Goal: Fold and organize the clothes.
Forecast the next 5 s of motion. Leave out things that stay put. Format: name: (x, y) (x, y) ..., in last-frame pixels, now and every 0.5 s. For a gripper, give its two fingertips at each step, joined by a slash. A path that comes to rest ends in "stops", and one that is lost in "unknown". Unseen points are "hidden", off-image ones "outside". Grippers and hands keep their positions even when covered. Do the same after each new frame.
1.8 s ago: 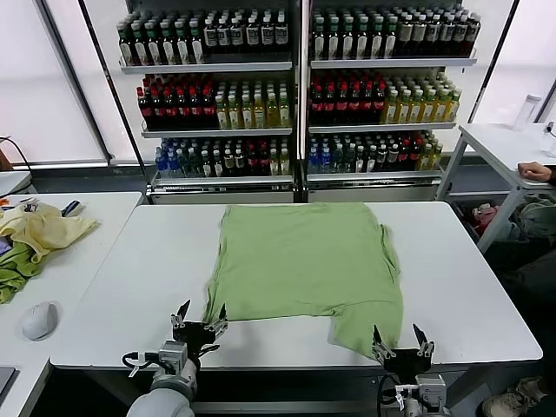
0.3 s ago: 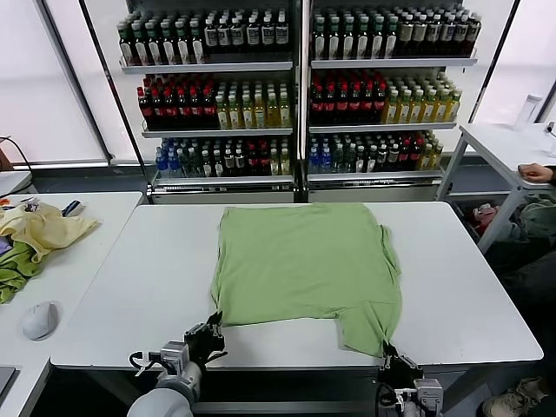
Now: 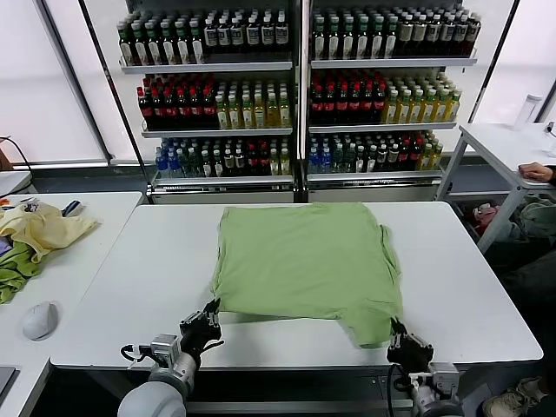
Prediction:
light green T-shirt: (310, 265) (307, 251) (304, 247) (304, 246) (304, 246) (304, 246) (304, 246) (306, 254) (308, 277) (307, 290) (306, 292)
robot's left gripper: (218, 298)/(221, 298) (219, 280)/(222, 281) (222, 265)/(225, 265) (217, 263)/(226, 264) (201, 269)/(228, 273) (207, 270)/(231, 273) (219, 274)/(225, 275) (220, 283)/(222, 283) (213, 311)/(215, 311) (193, 329)/(208, 332) (177, 303)/(211, 308)
robot's right gripper: (395, 307)/(392, 307) (398, 266)/(395, 266) (389, 246)/(386, 246) (384, 245)/(374, 247) (411, 254)/(381, 258) (404, 268)/(381, 269) (390, 274)/(385, 275) (394, 285)/(391, 286) (404, 311)/(400, 311) (421, 308)/(395, 312) (408, 267)/(373, 273)

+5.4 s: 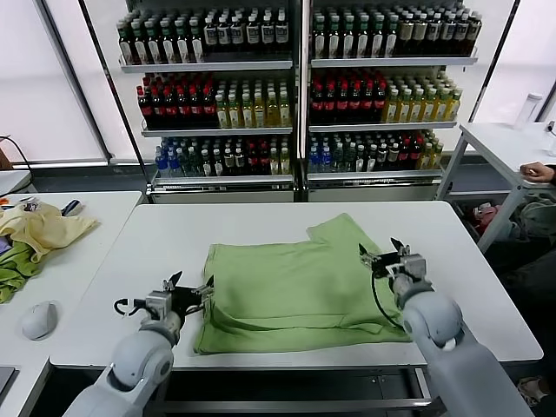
light green T-shirt: (306, 294) (305, 294) (305, 294) (304, 294) (301, 292) (301, 293) (301, 298) (302, 304) (303, 308) stops
robot's left gripper: (182, 273)/(215, 276) (195, 250)/(225, 252) (203, 247)/(231, 249) (212, 252)/(229, 253) (218, 255)/(220, 255) (218, 250)/(220, 250) (219, 252)/(221, 252) (219, 267)/(221, 267) (220, 287)/(222, 287) (204, 286)/(219, 289) (182, 299)/(216, 299)
robot's right gripper: (386, 235)/(355, 241) (374, 216)/(346, 221) (374, 225)/(347, 229) (361, 233)/(346, 235) (353, 238)/(351, 238) (356, 228)/(354, 229) (369, 228)/(367, 228) (380, 247)/(378, 247) (386, 274)/(383, 275) (396, 282)/(378, 285) (400, 284)/(367, 289)

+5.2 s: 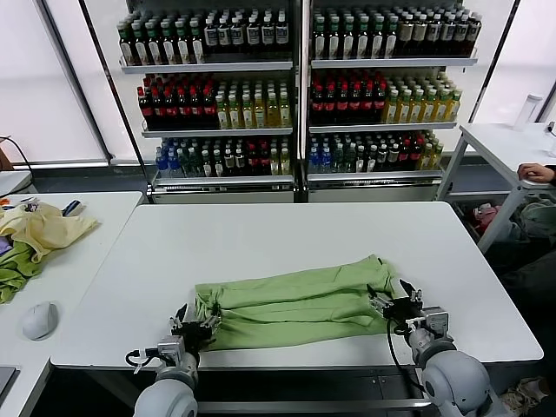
light green T-shirt: (300, 308) (293, 308) (272, 306) (242, 301) (222, 298) (238, 299) (242, 301) (242, 302) (242, 302) (242, 302) (247, 301)
robot's left gripper: (187, 306)/(218, 304) (198, 313)/(209, 312) (168, 305)/(171, 305) (108, 268)/(111, 267) (177, 251)/(179, 250) (240, 264)/(243, 264) (259, 265)/(271, 264) (223, 276)/(251, 272) (183, 294)/(214, 291) (196, 299)/(219, 296) (207, 293)/(212, 291)
robot's right gripper: (399, 285)/(367, 290) (398, 282)/(365, 288) (398, 277)/(365, 283) (400, 274)/(366, 280) (402, 271)/(367, 277) (401, 267)/(367, 274) (397, 266)/(364, 273) stops

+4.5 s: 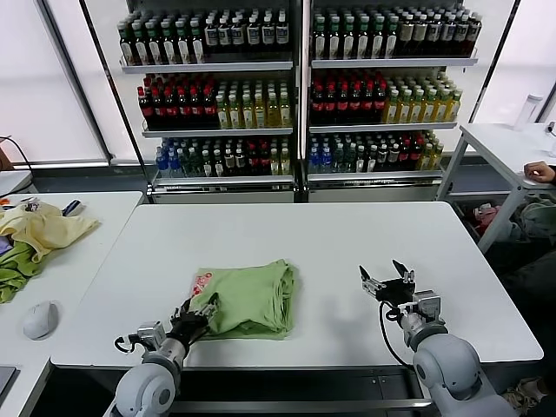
light green T-shirt: (242, 302) (247, 301) (221, 293) (219, 286) (217, 279) (230, 274) (258, 272) (260, 271) (262, 269) (268, 267) (292, 261)
robot's left gripper: (196, 299)/(219, 296) (207, 293)/(212, 291) (190, 277)/(191, 275) (105, 246)/(107, 245) (186, 249)/(188, 248) (274, 249)/(276, 249) (291, 240)/(311, 245) (216, 242)/(250, 244) (174, 260)/(211, 260) (166, 267)/(203, 266) (169, 271)/(207, 271)
robot's right gripper: (392, 265)/(360, 271) (394, 265)/(361, 271) (395, 263)/(362, 269) (394, 260)/(360, 266) (397, 259)/(363, 264) (402, 255)/(367, 260) (391, 252)/(357, 257) (342, 253)/(311, 258) (310, 266)/(287, 269) (304, 264)/(299, 265) (342, 248)/(336, 250)

